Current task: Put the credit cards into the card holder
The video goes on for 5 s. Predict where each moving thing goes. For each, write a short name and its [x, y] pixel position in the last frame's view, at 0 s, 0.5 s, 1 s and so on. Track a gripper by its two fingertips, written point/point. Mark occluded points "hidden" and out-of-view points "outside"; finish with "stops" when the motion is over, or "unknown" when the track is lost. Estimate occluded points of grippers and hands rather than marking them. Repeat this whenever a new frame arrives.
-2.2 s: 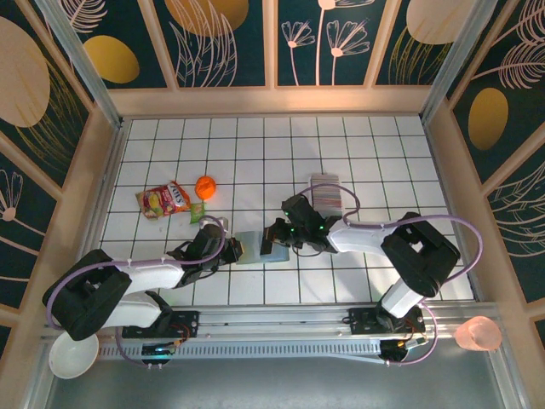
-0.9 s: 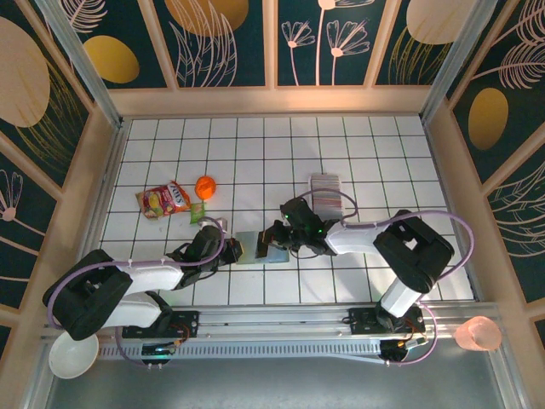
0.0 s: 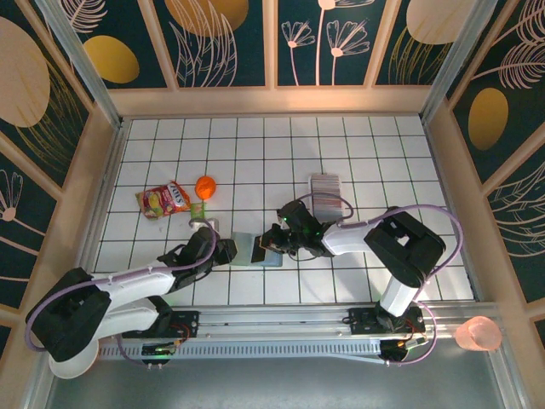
black credit card: [259, 249] [256, 248] [254, 249] stops
robot's right gripper: [262, 245]/[262, 245] [258, 244]/[258, 244] [257, 245]/[257, 245] [254, 245]/[254, 245] [254, 246]/[254, 246] [247, 242]/[250, 244] [245, 237]/[259, 241] [257, 242]/[263, 243] [252, 244]/[259, 245] [252, 246]/[260, 247] [259, 250]/[265, 251]

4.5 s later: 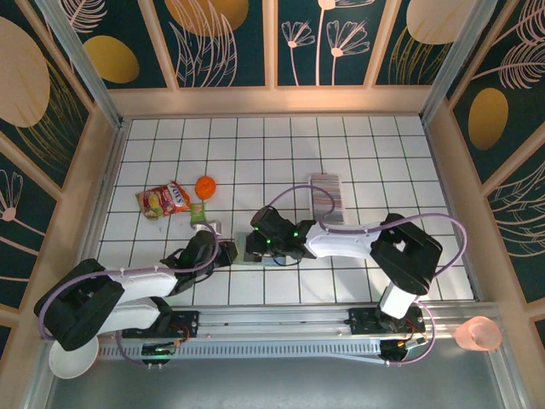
robot's right gripper: [251, 246]/[259, 247] [259, 250]/[265, 251] [251, 251]/[256, 251] [255, 248]/[265, 249] [274, 262]/[286, 263] [278, 257]/[291, 259] [270, 255]/[280, 256] [263, 257]/[276, 258] [250, 253]/[263, 255] [241, 249]/[253, 252] [232, 226]/[243, 228]

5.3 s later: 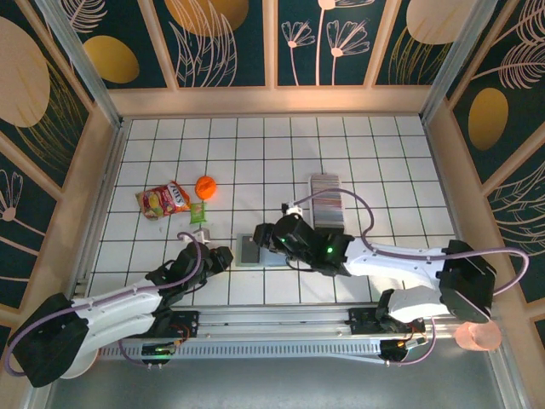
robot's left gripper: [224, 254]/[230, 252] [230, 256]/[236, 254] [233, 256]/[236, 255] [235, 257]/[236, 257] [234, 258]/[235, 257] [223, 251]/[225, 250] [220, 250]/[229, 246] [223, 249]/[234, 246] stops
robot's right gripper: [258, 232]/[270, 235] [268, 255]/[281, 258] [266, 257]/[279, 260] [254, 251]/[267, 255] [240, 247]/[252, 252] [228, 244]/[238, 249] [265, 194]/[279, 192] [316, 215]/[323, 189] [329, 236]/[328, 205] [329, 233]/[327, 206] [329, 227]/[328, 212]

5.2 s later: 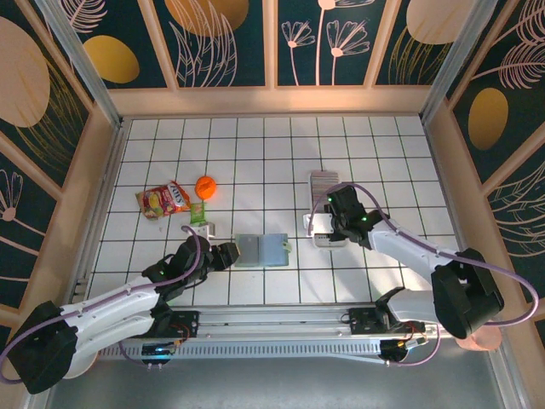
black credit card: [329, 231] [329, 231] [329, 232] [328, 233] [302, 231] [275, 236] [269, 246] [266, 246] [264, 247] stops
robot's right gripper: [329, 225]/[328, 212] [330, 224]/[329, 214] [330, 222]/[330, 217] [330, 226]/[330, 226] [311, 210]/[311, 210] [273, 246]/[273, 246] [272, 246]/[272, 246] [269, 245]/[269, 245] [268, 245]/[268, 245] [266, 248]/[266, 248] [264, 248]/[264, 248]

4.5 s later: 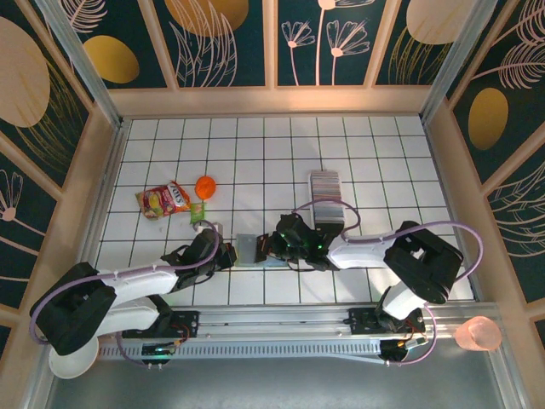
robot's right gripper: [265, 248]/[265, 248] [264, 248]/[264, 248] [265, 250]/[265, 250] [262, 252]/[267, 254] [263, 249]/[276, 252] [262, 251]/[270, 252] [255, 252]/[263, 252] [258, 248]/[271, 249] [272, 258]/[285, 259] [266, 256]/[279, 257] [253, 253]/[266, 255]

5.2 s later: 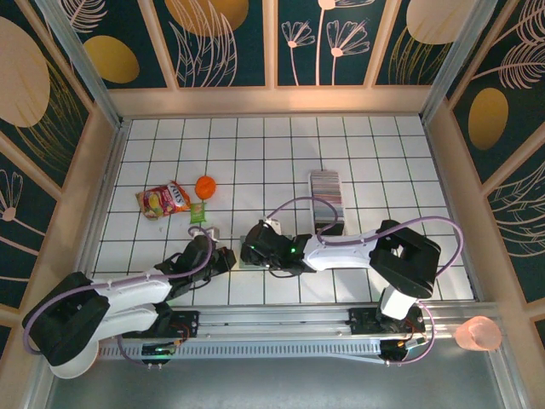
black credit card: [329, 229] hidden hidden [329, 229] [329, 229] [329, 229] [329, 229] [329, 229] hidden hidden [284, 216]
robot's left gripper: [234, 256]/[234, 256] [222, 245]/[223, 245] [221, 247]/[224, 246] [226, 245]/[230, 244] [228, 246]/[233, 246] [229, 252]/[233, 251] [233, 249]/[236, 249] [232, 244]/[234, 244] stops
robot's right gripper: [247, 251]/[259, 253] [231, 241]/[244, 240] [287, 221]/[301, 195] [334, 232]/[336, 208] [330, 231]/[329, 207] [327, 228]/[326, 210] [327, 223]/[326, 214] [327, 221]/[327, 219] [329, 224]/[329, 224] [313, 223]/[313, 223] [284, 227]/[284, 227]

